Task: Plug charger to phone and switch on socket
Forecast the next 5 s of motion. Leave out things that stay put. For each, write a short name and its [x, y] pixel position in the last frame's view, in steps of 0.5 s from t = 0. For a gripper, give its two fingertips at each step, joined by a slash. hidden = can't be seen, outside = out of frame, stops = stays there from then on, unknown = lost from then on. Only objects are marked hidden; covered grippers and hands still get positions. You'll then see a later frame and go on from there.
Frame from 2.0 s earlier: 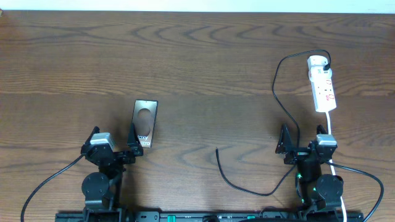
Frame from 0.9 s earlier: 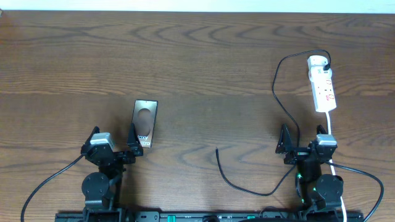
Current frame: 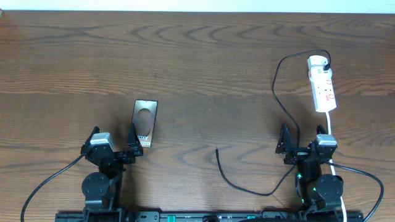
robot's left gripper: [100, 128]/[133, 125] [100, 128]/[133, 125] [98, 128]/[131, 124] [99, 97]/[134, 92] [115, 97]/[145, 89] [127, 104]/[156, 103] [129, 108]/[158, 110] [131, 115]/[159, 116] [131, 122]/[159, 122] stops

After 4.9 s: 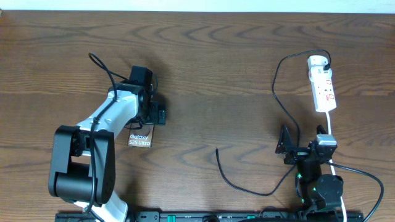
Galaxy smartphone: [143, 123] [143, 123] [143, 123] [143, 123] [144, 124] [145, 124] [145, 124] [145, 124] [145, 124] [145, 124] [144, 112]
robot's left gripper: [133, 120]/[160, 120] [133, 121]/[160, 122] [133, 121]/[161, 122] [134, 120]/[161, 123] [135, 120]/[159, 123] [136, 120]/[158, 123] [138, 120]/[157, 123] [138, 120]/[157, 123] [138, 120]/[157, 123] [138, 120]/[157, 123] [135, 110]/[156, 113]

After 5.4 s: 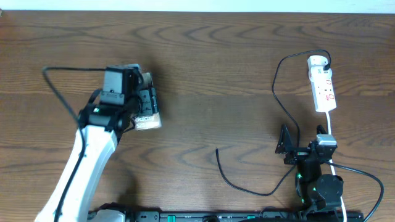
Galaxy smartphone: [144, 102] [154, 88] [162, 79] [161, 79] [145, 102] [134, 115] [130, 120] [130, 119] [131, 118] [139, 118] [147, 118]
robot's left gripper: [134, 98]/[156, 96] [151, 94]/[155, 74] [167, 92]/[158, 66] [166, 91]/[158, 64] [142, 102]/[150, 83] [120, 125]/[131, 105] [119, 126]/[130, 106] [120, 126]/[129, 105] [124, 127]/[128, 104] [135, 129]/[134, 106] [144, 130]/[141, 108]
robot's right gripper: [284, 125]/[317, 126] [284, 125]/[317, 126] [284, 125]/[317, 126] [284, 125]/[317, 126] [284, 125]/[317, 126] [284, 125]/[317, 126] [286, 123]/[319, 123] [263, 104]/[287, 93] [220, 68]/[220, 68] [173, 93]/[177, 95] [160, 104]/[166, 102]

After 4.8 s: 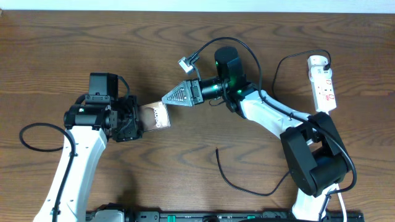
Galaxy smartphone: [144, 118] [150, 118] [152, 118] [152, 118] [152, 118] [152, 118] [152, 118] [153, 117] [155, 115] [171, 90] [177, 63]
robot's left gripper: [140, 130]/[138, 107] [146, 130]/[142, 108] [147, 130]/[143, 108] [148, 130]/[143, 108] [148, 130]/[144, 108] [148, 130]/[144, 108] [148, 130]/[143, 108] [148, 133]/[143, 105] [151, 132]/[149, 103] [162, 113]/[165, 84] [160, 86]/[169, 62]
robot's right gripper: [163, 100]/[168, 100] [154, 112]/[162, 109] [148, 119]/[158, 117] [149, 119]/[154, 117] [151, 118]/[153, 118] [152, 118]/[153, 117] [152, 118]/[152, 118] [152, 118]/[152, 118] [156, 113]/[156, 113] [179, 87]/[179, 88] [188, 61]/[188, 62]

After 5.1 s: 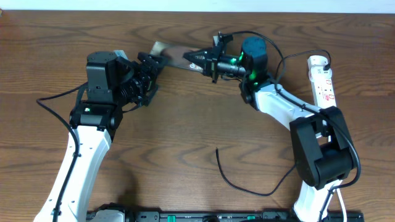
Galaxy smartphone: [178, 57] [162, 53] [154, 52] [153, 51] [153, 52] [153, 52] [153, 52] [153, 55] [133, 52] [112, 62] [118, 70]
robot's left gripper: [157, 82]/[166, 58] [151, 55]/[158, 33] [150, 52]/[154, 36] [145, 52]/[147, 35] [144, 49]/[144, 37] [144, 45]/[145, 41] [144, 43]/[145, 42] [145, 45]/[145, 44] [120, 43]/[120, 42] [105, 50]/[105, 50] [115, 57]/[114, 57]
robot's right gripper: [184, 57]/[184, 57] [167, 56]/[167, 57] [162, 54]/[161, 55] [161, 54]/[161, 54] [161, 55]/[161, 55] [161, 55]/[161, 56] [161, 55]/[161, 55] [163, 42]/[159, 66] [166, 41]/[163, 64] [169, 55]/[175, 71] [196, 91]/[220, 99]

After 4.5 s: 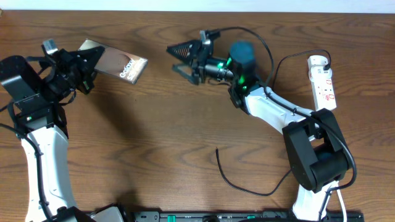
Galaxy smartphone: [112, 62] [118, 70] [121, 77] [123, 82] stops
robot's left gripper: [105, 50]/[105, 50] [115, 57]/[114, 57] [118, 62]/[118, 61] [122, 68]/[121, 67] stops
robot's right gripper: [169, 55]/[175, 71] [196, 91]/[220, 99] [207, 125]/[237, 123] [214, 146]/[240, 149] [210, 156]/[232, 158] [216, 157]/[227, 159] [213, 156]/[224, 157] [212, 160]/[222, 160] [209, 156]/[218, 157] [211, 157]/[216, 158] [212, 158]/[215, 158]

